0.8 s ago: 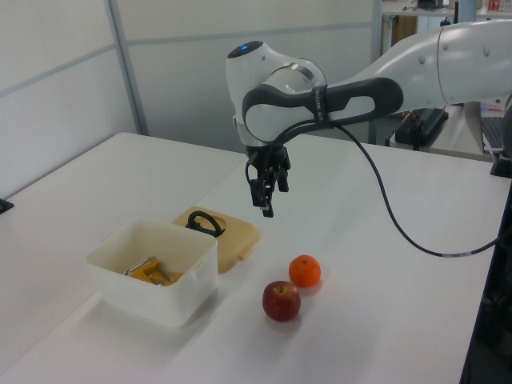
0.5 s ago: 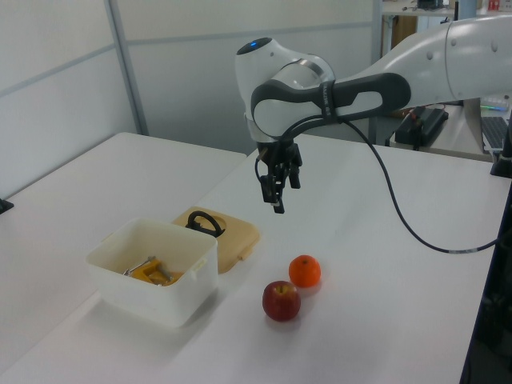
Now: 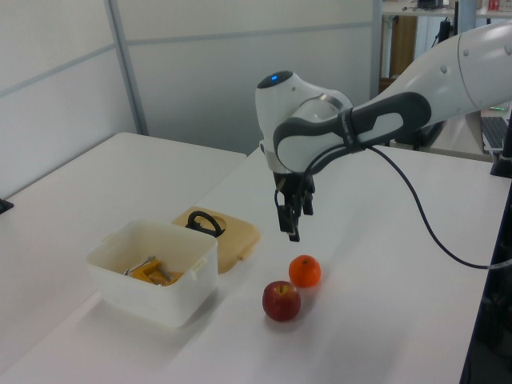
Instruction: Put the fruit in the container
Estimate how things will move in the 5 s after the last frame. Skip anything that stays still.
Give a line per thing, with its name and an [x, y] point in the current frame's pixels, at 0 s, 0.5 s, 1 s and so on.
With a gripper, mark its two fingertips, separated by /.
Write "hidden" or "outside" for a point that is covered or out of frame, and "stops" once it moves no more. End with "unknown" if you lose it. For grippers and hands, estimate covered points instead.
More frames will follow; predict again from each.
orange: [305, 271] [305, 271] [304, 274] [272, 240] [231, 219] [196, 239] [193, 272] stops
red apple: [282, 301] [282, 301] [282, 301] [282, 301] [282, 301] [282, 301] [282, 301] [282, 301] [282, 299] [280, 297] [263, 273]
gripper: [308, 214]/[295, 238] [312, 246]/[302, 271] [307, 261]/[298, 286] [293, 246]/[285, 266] [237, 194]/[221, 208] [198, 222]/[177, 235] [227, 218]/[204, 237] [280, 249]/[267, 274] [293, 273]/[284, 301] [291, 282]/[284, 309] [278, 267]/[270, 293]

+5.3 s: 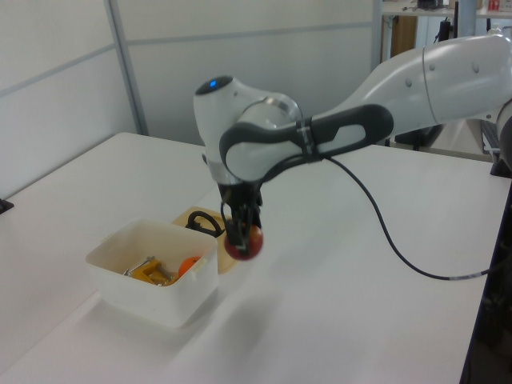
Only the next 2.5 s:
red apple: [243, 241] [189, 218] [170, 251] [145, 255] stops
gripper: [256, 228]/[245, 252] [205, 211]/[187, 231] [224, 205]/[203, 228] [275, 190]/[258, 213] [283, 191]/[267, 214] [286, 194]/[270, 216]

